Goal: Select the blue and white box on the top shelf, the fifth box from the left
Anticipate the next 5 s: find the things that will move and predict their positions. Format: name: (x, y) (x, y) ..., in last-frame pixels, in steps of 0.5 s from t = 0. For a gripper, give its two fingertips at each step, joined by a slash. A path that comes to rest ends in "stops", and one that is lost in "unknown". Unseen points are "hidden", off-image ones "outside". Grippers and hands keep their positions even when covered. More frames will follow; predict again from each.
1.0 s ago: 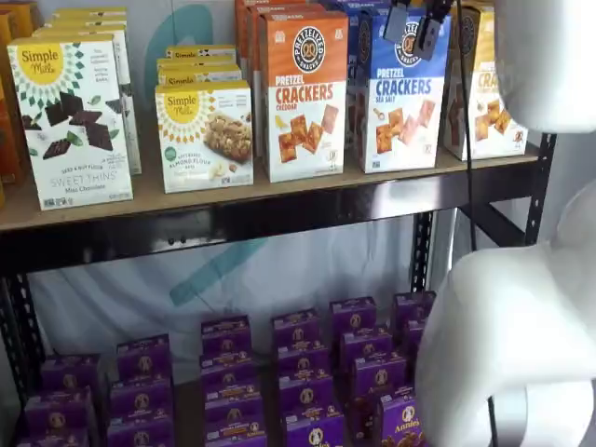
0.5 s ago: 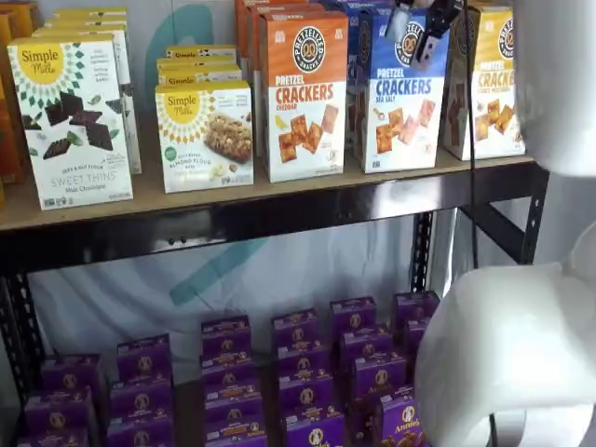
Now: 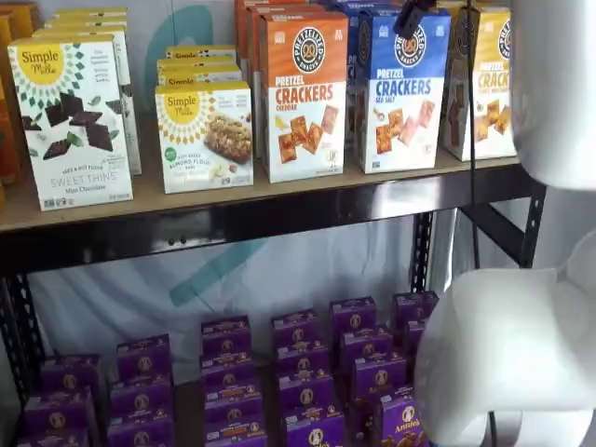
blue and white pretzel crackers box: (401, 90) (401, 90) (401, 90) (401, 90) (402, 91) (402, 91) (403, 91) (403, 91) (406, 91) (412, 92) (419, 92)
black robot gripper: (398, 31)/(406, 38) (396, 22)/(403, 30) (395, 32)/(403, 41) (395, 37)/(404, 48) (397, 39)/(407, 52) (398, 42)/(410, 57) (398, 47)/(410, 62) (397, 50)/(408, 62) (399, 50)/(411, 60) (406, 47)/(417, 58) (413, 45)/(424, 55)

